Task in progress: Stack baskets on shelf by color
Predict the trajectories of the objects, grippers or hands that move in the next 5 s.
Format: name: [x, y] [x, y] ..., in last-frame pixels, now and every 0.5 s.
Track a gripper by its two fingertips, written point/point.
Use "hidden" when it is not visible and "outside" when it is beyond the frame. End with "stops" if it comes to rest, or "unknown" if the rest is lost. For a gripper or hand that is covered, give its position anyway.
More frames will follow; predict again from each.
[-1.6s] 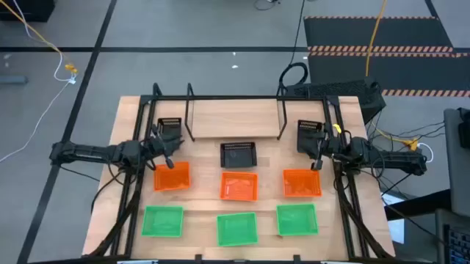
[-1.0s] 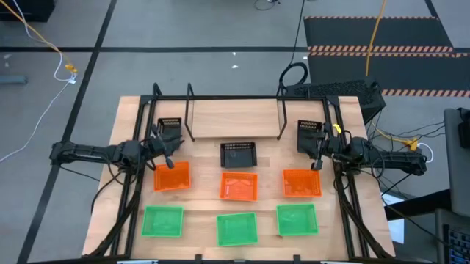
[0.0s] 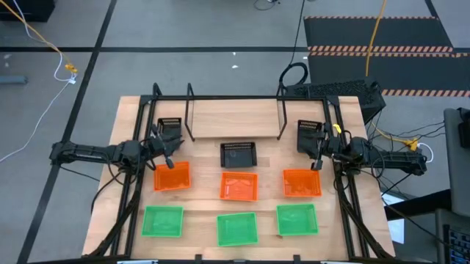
robot's right gripper: [296, 145]/[298, 138] [296, 145]/[298, 138] [304, 139]/[306, 132] [306, 138]/[306, 131] [320, 111]/[326, 110] [301, 123]/[306, 118] [314, 151]/[318, 145] [313, 140]/[318, 135] [308, 120]/[313, 115] [307, 122]/[309, 116] [308, 122]/[310, 116]

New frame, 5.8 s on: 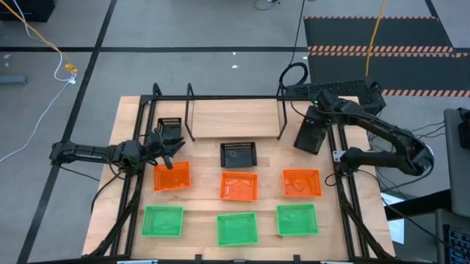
black plastic basket: [311, 134] [320, 96] [302, 85] [267, 94] [247, 118] [250, 128] [261, 122] [262, 124] [262, 119] stops
robot's right gripper: [317, 118]/[317, 118] [337, 91]/[337, 91] [318, 88]/[318, 88] [286, 98]/[286, 98] [260, 116]/[260, 116] [258, 117]/[258, 117] [269, 109]/[269, 109] [263, 109]/[263, 109] [266, 96]/[266, 92] [259, 123]/[260, 118] [259, 134]/[259, 129]

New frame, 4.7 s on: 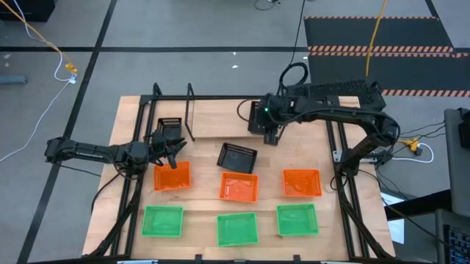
black plastic basket: [237, 158] [237, 158] [237, 158] [237, 158] [237, 158] [237, 158] [237, 157] [235, 152] [240, 111] [258, 93] [262, 105]
robot's right gripper: [260, 129]/[261, 124] [258, 134]/[258, 129] [259, 131]/[259, 130] [261, 125]/[261, 125] [255, 130]/[255, 122] [254, 159]/[250, 155] [255, 163]/[251, 160] [251, 160]/[250, 159] [250, 117]/[250, 117] [261, 113]/[261, 113] [264, 120]/[264, 119]

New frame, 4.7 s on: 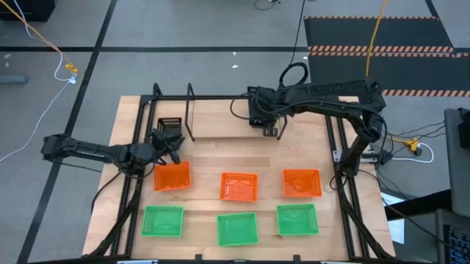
robot's left gripper: [182, 135]/[185, 138] [183, 136]/[185, 139] [183, 136]/[185, 139] [183, 136]/[185, 139] [183, 136]/[185, 139] [182, 139]/[184, 143] [175, 146]/[180, 154] [175, 144]/[180, 153] [167, 133]/[175, 141] [160, 126]/[169, 134] [158, 126]/[167, 134]
robot's right gripper: [263, 117]/[263, 117] [264, 120]/[264, 119] [262, 119]/[263, 114] [260, 129]/[261, 124] [261, 126]/[262, 121] [247, 130]/[249, 124] [259, 129]/[260, 123] [260, 133]/[261, 127] [226, 141]/[227, 135] [184, 155]/[184, 149] [173, 159]/[173, 154]

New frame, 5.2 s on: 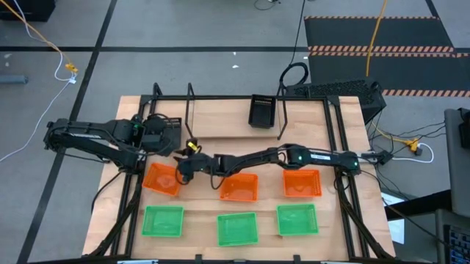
black plastic basket: [169, 133] [169, 133] [169, 133] [168, 134] [167, 135] [166, 136] [166, 140] [173, 151] [199, 183] [211, 186] [217, 188]
robot's left gripper: [158, 126]/[167, 134] [159, 129]/[168, 136] [162, 143]/[170, 151] [173, 148]/[179, 156] [173, 146]/[177, 152] [174, 148]/[177, 152] [174, 139]/[174, 139] [172, 134]/[172, 134] [179, 186]/[179, 186] [186, 184]/[186, 184] [203, 183]/[203, 183]
robot's right gripper: [174, 155]/[174, 150] [178, 158]/[178, 153] [213, 163]/[213, 158] [257, 144]/[257, 140] [255, 146]/[255, 141] [255, 145]/[255, 141] [255, 146]/[255, 142] [255, 156]/[255, 149] [261, 179]/[258, 169] [247, 183]/[243, 173] [240, 191]/[235, 183]

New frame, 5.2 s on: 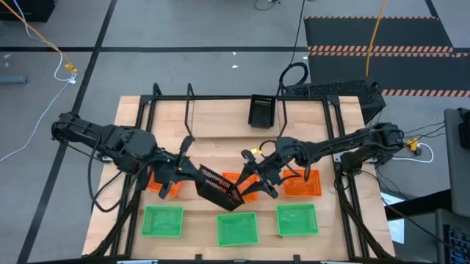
black plastic basket: [219, 188] [218, 186] [223, 180] [233, 141] [267, 81] [262, 98] [262, 103] [262, 106] [261, 109] stops
robot's left gripper: [205, 180]/[205, 180] [203, 179]/[203, 179] [209, 174]/[209, 174] [209, 146]/[208, 148] [199, 137]/[201, 143] [202, 133]/[205, 140] stops
robot's right gripper: [241, 192]/[236, 184] [244, 190]/[239, 182] [243, 193]/[237, 185] [234, 169]/[234, 169] [256, 101]/[256, 101] [254, 115]/[254, 114] [255, 119]/[255, 119] [257, 126]/[257, 126] [257, 128]/[257, 126] [255, 118]/[256, 112] [260, 128]/[261, 123]

